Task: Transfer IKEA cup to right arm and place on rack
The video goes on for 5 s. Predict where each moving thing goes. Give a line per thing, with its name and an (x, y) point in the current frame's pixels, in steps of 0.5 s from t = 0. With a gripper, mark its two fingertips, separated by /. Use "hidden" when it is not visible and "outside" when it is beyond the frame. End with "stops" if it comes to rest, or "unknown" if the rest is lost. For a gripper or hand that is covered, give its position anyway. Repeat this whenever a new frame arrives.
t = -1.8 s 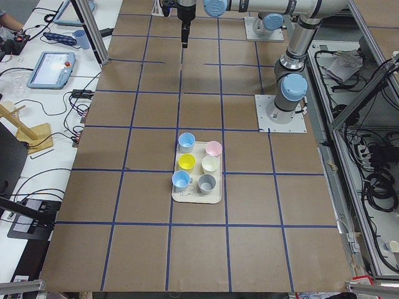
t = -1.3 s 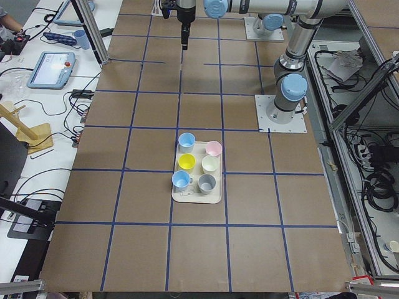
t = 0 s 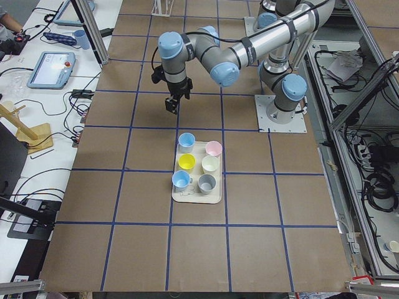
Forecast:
yellow cup: (186, 163) (186, 163) (186, 163) (186, 163) (186, 162) (185, 157) (183, 153) (187, 129) (193, 96) hidden hidden
robot's left gripper: (176, 112)/(187, 98) (172, 143)/(186, 130) (174, 163)/(189, 152) (175, 169)/(191, 159) (174, 171)/(189, 161) (180, 168)/(184, 165) (179, 163)/(180, 163) (176, 139)/(177, 138) (191, 93)/(191, 92) (197, 52)/(197, 51) (195, 36)/(195, 35)

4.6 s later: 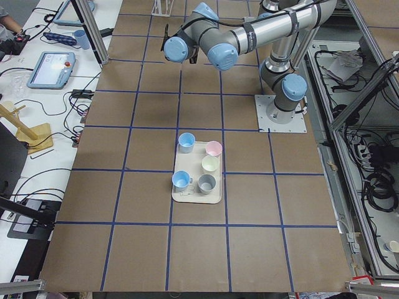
yellow cup: hidden (190, 22) (189, 17) (188, 8) (187, 0) hidden hidden hidden hidden hidden hidden
robot's left gripper: (197, 47)/(197, 47) (194, 34)/(194, 33) (191, 19)/(191, 18) (189, 6)/(189, 6) (190, 1)/(190, 0) outside outside outside (192, 5)/outside (192, 21)/(189, 1) (196, 28)/(193, 7)
robot's right gripper: outside outside outside outside/(191, 3) outside/(193, 1) outside outside outside outside outside outside

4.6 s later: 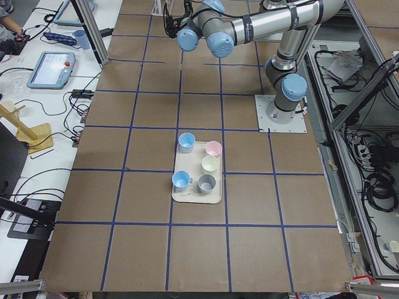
robot's left gripper: (193, 23)/(189, 3) (197, 31)/(195, 10) (197, 41)/(198, 23) (197, 49)/(198, 33) (186, 50)/(188, 38) stops
robot's right gripper: outside outside outside/(187, 4) (189, 2)/(193, 1) outside outside outside outside outside outside outside

